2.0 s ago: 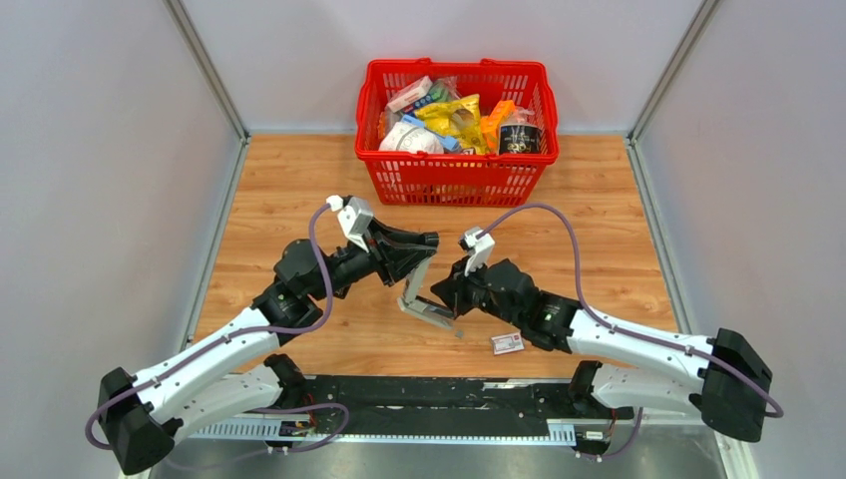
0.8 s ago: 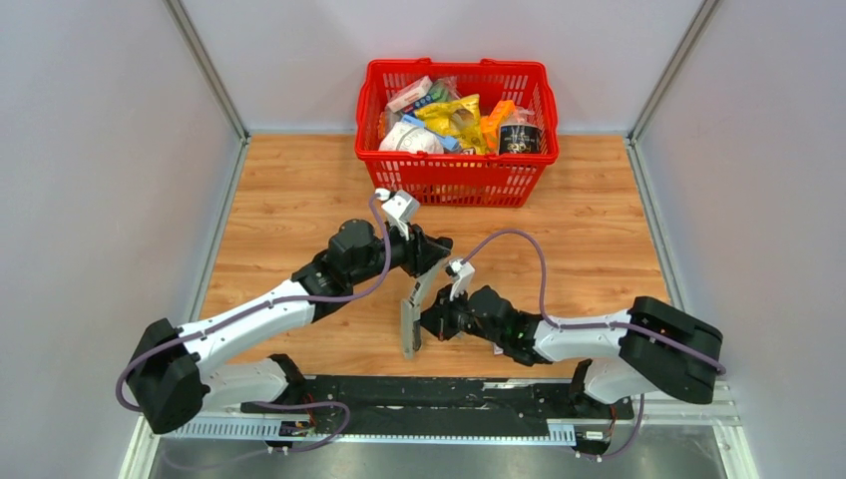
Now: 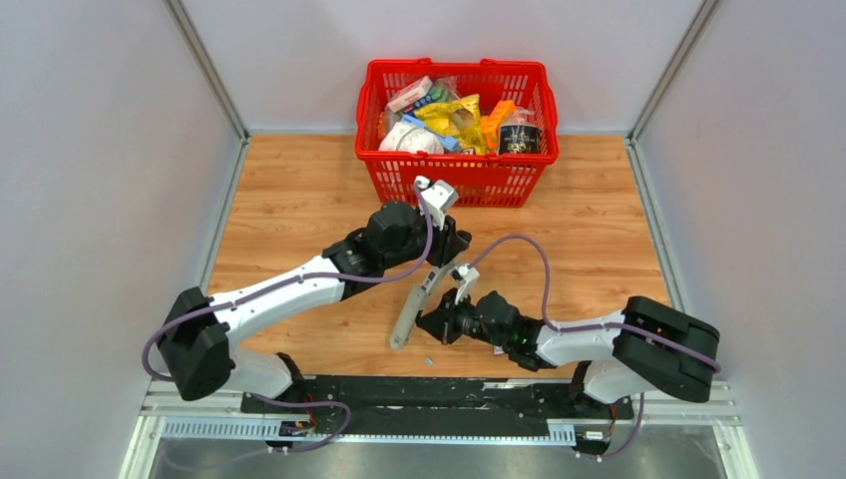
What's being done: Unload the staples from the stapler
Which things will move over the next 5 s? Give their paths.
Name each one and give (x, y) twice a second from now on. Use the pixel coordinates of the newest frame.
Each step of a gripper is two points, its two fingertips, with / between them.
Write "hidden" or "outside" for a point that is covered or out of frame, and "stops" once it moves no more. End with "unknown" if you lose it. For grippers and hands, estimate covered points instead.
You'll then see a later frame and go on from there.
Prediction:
grey stapler: (423, 295) (422, 286) (410, 265) (405, 260) (401, 255) (397, 251) (395, 251) (394, 251) (395, 262) (394, 272) (390, 278)
robot's left gripper: (460, 237)/(467, 243) (449, 234)/(457, 240) (427, 221)/(435, 228) (420, 205)/(429, 212) (410, 202)/(420, 208) (404, 204)/(414, 209) (398, 208)/(408, 214) (393, 219)/(403, 225) (396, 227)/(406, 232) (397, 241)/(406, 247) (398, 249)/(408, 253)
robot's right gripper: (415, 321)/(415, 321) (423, 313)/(423, 313) (431, 303)/(431, 303) (423, 323)/(423, 323) (414, 323)/(414, 323) (407, 300)/(407, 300) (416, 281)/(416, 281) (414, 257)/(414, 257) (434, 252)/(434, 252) (451, 258)/(451, 258) (464, 269)/(464, 269)

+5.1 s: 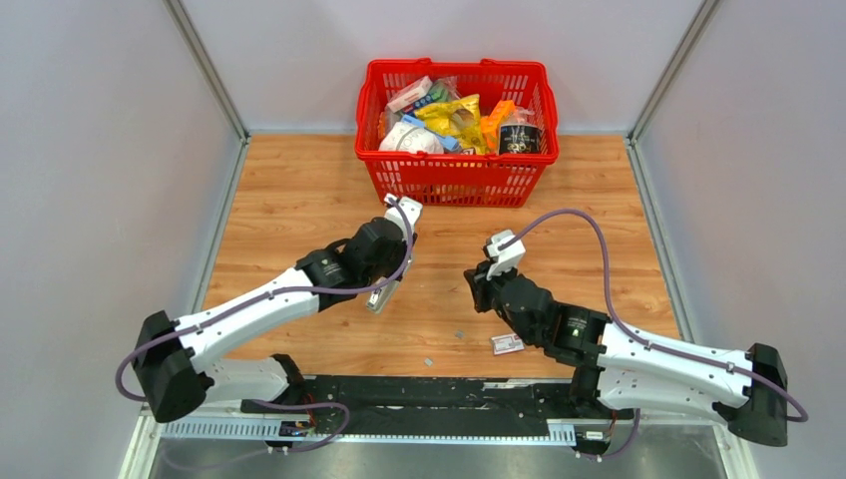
grey stapler: (389, 279) (379, 274) (377, 270) stops
robot's left gripper: (397, 250)/(406, 255) (385, 245)/(394, 249) (372, 242)/(381, 244) (375, 242)/(386, 244) (368, 230)/(394, 234) (380, 218)/(406, 225) (395, 241)/(417, 247) (399, 241)/(424, 250) stops
robot's right gripper: (466, 272)/(466, 272) (458, 282)/(458, 282) (451, 289)/(451, 289) (450, 294)/(458, 290) (454, 294)/(473, 284) (466, 286)/(491, 276) (503, 283)/(526, 282) (502, 324)/(521, 325) (504, 343)/(523, 345) (506, 354)/(525, 355) (508, 356)/(528, 356)

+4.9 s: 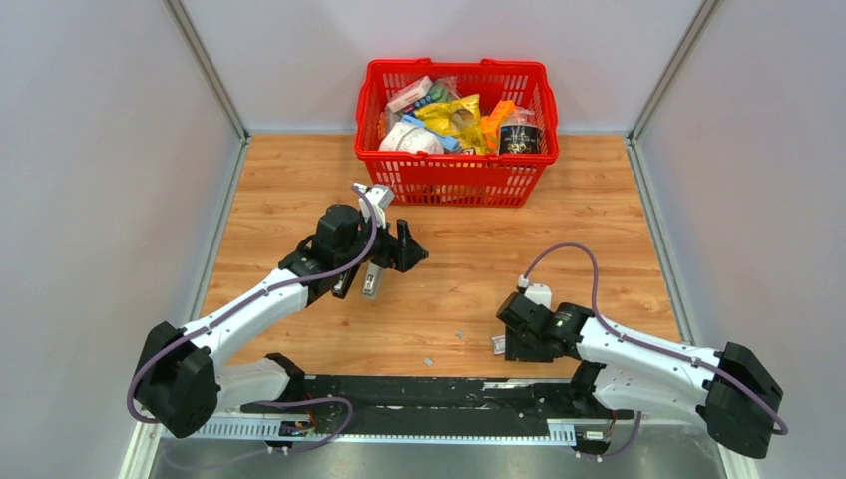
white staple box sleeve: (506, 344) (502, 337) (476, 315) (468, 307) stops
robot's left gripper: (402, 244)/(427, 252) (401, 244)/(426, 253) (399, 248)/(424, 258) (397, 248)/(423, 258) (399, 248)/(423, 258) (402, 252)/(425, 264) (405, 254)/(426, 266) stops
robot's right gripper: (508, 356)/(527, 356) (498, 348)/(519, 347) (471, 326)/(491, 323) (464, 314)/(484, 311) (513, 316)/(535, 318) (558, 305)/(576, 318) (573, 315)/(588, 332) (567, 325)/(579, 339) (564, 324)/(574, 338) (566, 326)/(566, 326) (558, 342)/(558, 342)

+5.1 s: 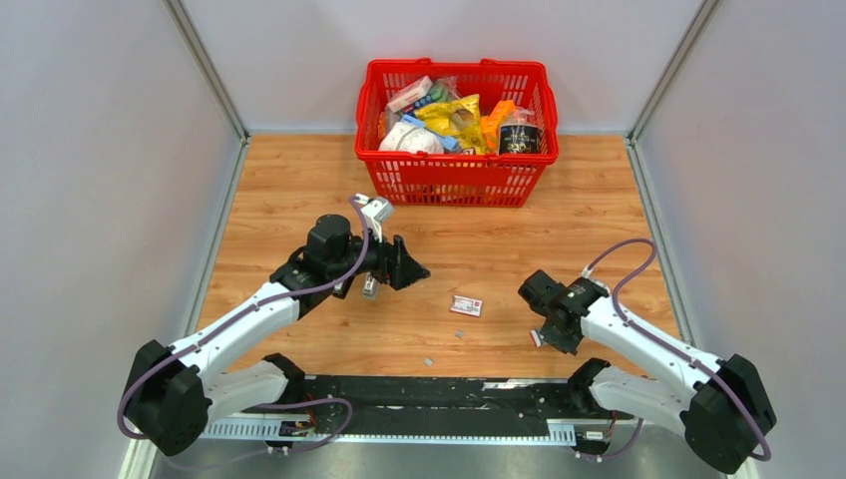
small tray of staples: (547, 335) (546, 334) (532, 325) (515, 315) (513, 314) hidden hidden hidden hidden hidden hidden
robot's left gripper: (409, 258)/(429, 271) (409, 259)/(429, 272) (409, 262)/(429, 274) (408, 263)/(428, 275) (406, 263)/(427, 274) (401, 264)/(423, 274) (396, 263)/(420, 274) (387, 258)/(412, 269) (376, 253)/(404, 263) (367, 253)/(396, 263) (364, 258)/(394, 267)
robot's right gripper: (559, 345)/(559, 345) (558, 345)/(558, 345) (549, 335)/(549, 335) (525, 317)/(525, 317) (517, 325)/(517, 325) (500, 311)/(500, 311) (491, 300)/(491, 300) (486, 302)/(502, 304) (460, 323)/(478, 316) (445, 338)/(460, 324) (446, 338)/(460, 325)

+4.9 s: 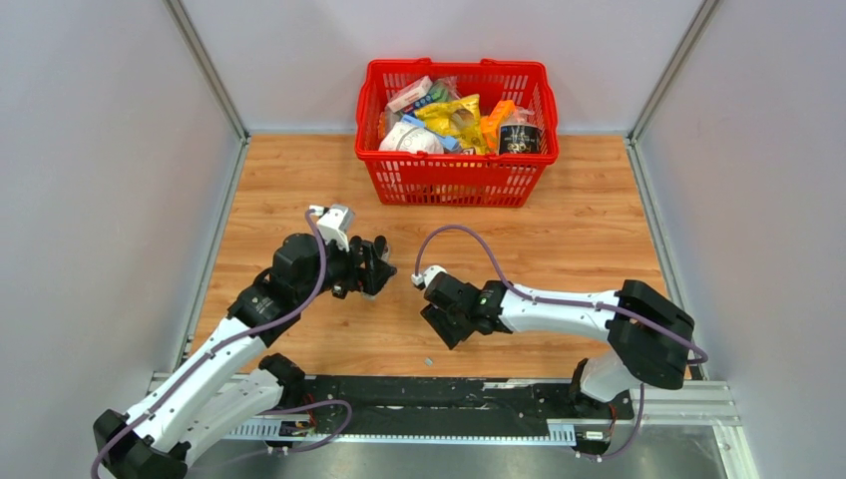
robot's right gripper: (445, 337)/(459, 323) (450, 340)/(462, 328) (452, 339)/(461, 330) (457, 335)/(462, 331) (468, 324)/(472, 322) (491, 295)/(495, 294) (499, 288)/(502, 289) (502, 286)/(506, 287) (501, 286)/(505, 287) (498, 285)/(506, 287) (496, 281)/(505, 283)

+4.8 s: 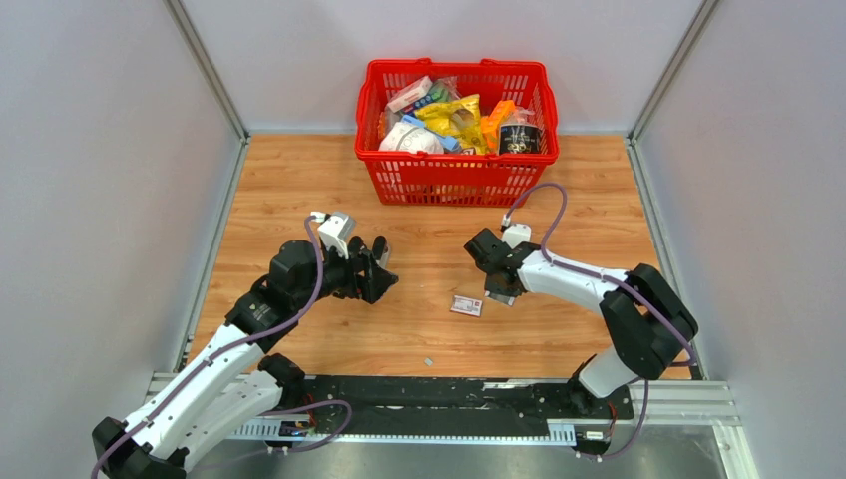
robot's left gripper: (368, 264)/(396, 276) (365, 265)/(393, 277) (352, 264)/(383, 276) (342, 265)/(373, 278) (339, 267)/(371, 279) (339, 267)/(371, 279) (339, 267)/(371, 279) (340, 267)/(372, 279) (345, 266)/(375, 279) (349, 267)/(379, 280) (353, 268)/(383, 282)
robot's right gripper: (498, 285)/(506, 287) (480, 289)/(491, 288) (447, 331)/(461, 323) (420, 361)/(431, 349) (419, 368)/(430, 355) (422, 365)/(430, 356) (427, 359)/(430, 357) (444, 335)/(447, 333) (487, 301)/(490, 301) (504, 292)/(507, 292) (503, 292)/(506, 293)

